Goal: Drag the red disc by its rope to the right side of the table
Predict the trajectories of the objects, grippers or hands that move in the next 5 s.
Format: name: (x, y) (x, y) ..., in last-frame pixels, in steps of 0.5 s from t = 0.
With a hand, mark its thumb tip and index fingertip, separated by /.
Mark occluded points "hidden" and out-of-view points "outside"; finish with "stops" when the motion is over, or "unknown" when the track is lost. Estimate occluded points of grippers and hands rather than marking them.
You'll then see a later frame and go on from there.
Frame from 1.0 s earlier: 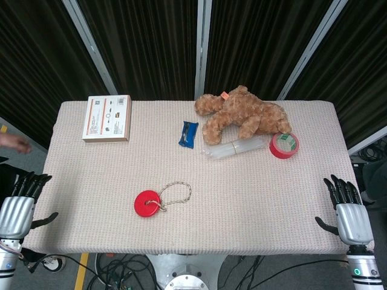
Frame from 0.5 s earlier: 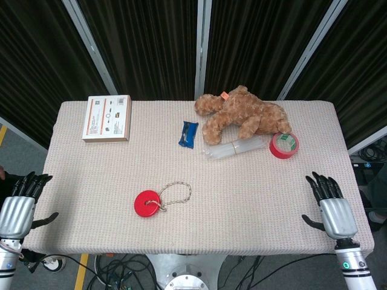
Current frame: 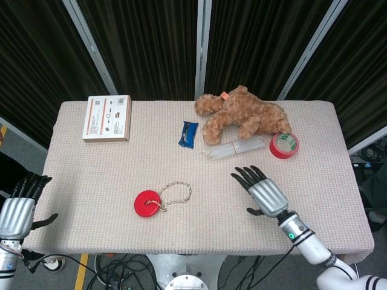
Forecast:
red disc: (147, 204) (147, 204) (147, 204) (147, 204) (147, 204) (147, 203) (154, 201) (189, 197) (256, 191) (277, 191) (277, 191)
braided rope loop: (171, 196) (171, 196) (171, 197) (171, 198) (172, 200) (173, 201) (186, 198) (235, 192) (307, 190) (330, 188) (288, 175)
right robot hand: (247, 209)/(231, 174) (208, 210)/(186, 188) (199, 212)/(177, 193) (197, 211)/(176, 194) (196, 209)/(176, 192) (197, 203)/(184, 190) (217, 193)/(214, 188) (277, 190)/(274, 185) (355, 192)/(352, 184) outside (286, 162)/(284, 152)

